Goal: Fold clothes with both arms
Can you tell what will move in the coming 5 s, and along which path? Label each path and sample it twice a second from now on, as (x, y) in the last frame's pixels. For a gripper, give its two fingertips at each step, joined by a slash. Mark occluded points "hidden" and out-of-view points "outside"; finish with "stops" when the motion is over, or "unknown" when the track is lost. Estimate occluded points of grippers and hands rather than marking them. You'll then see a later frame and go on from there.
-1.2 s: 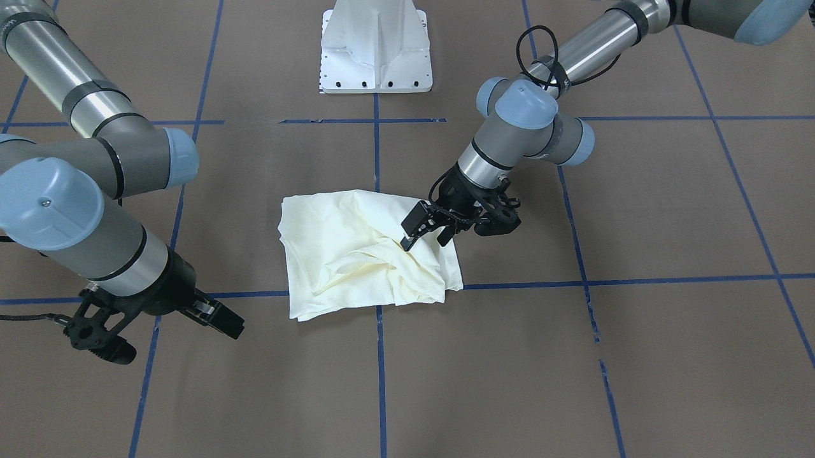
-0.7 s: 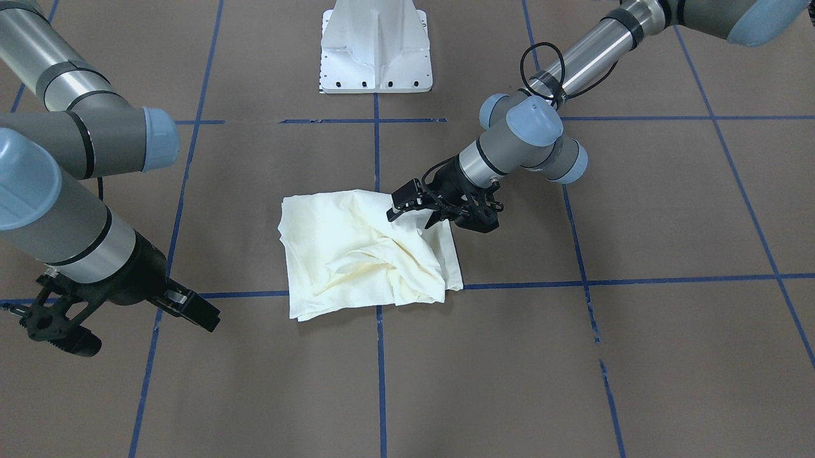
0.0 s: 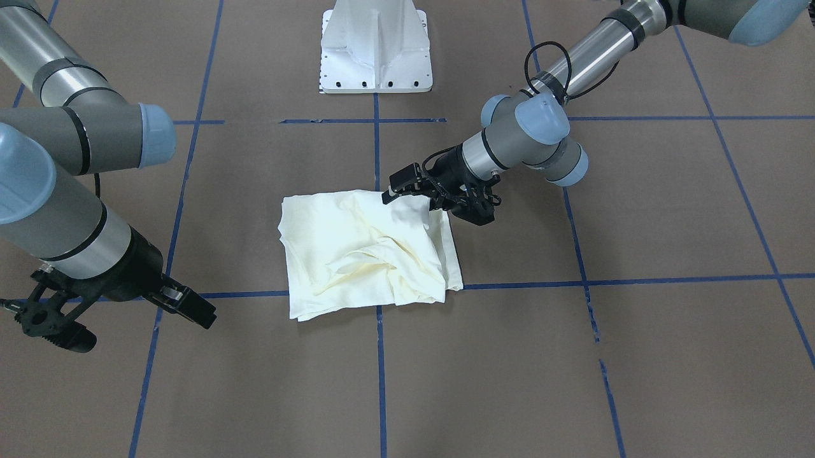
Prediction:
cream folded shirt: (367, 252) (368, 244) (369, 237) (371, 229) stops
robot's left gripper: (415, 211)/(385, 199) (419, 187)/(392, 172) (404, 152)/(379, 135) (445, 144)/(421, 125) (544, 180)/(520, 161) (713, 249)/(672, 233) outside outside outside outside outside
robot's right gripper: (210, 321)/(164, 299) (208, 321)/(163, 299) (206, 321)/(160, 299) (210, 318)/(163, 298) (231, 296)/(184, 281) (152, 295)/(99, 287) (0, 282)/outside outside outside outside outside

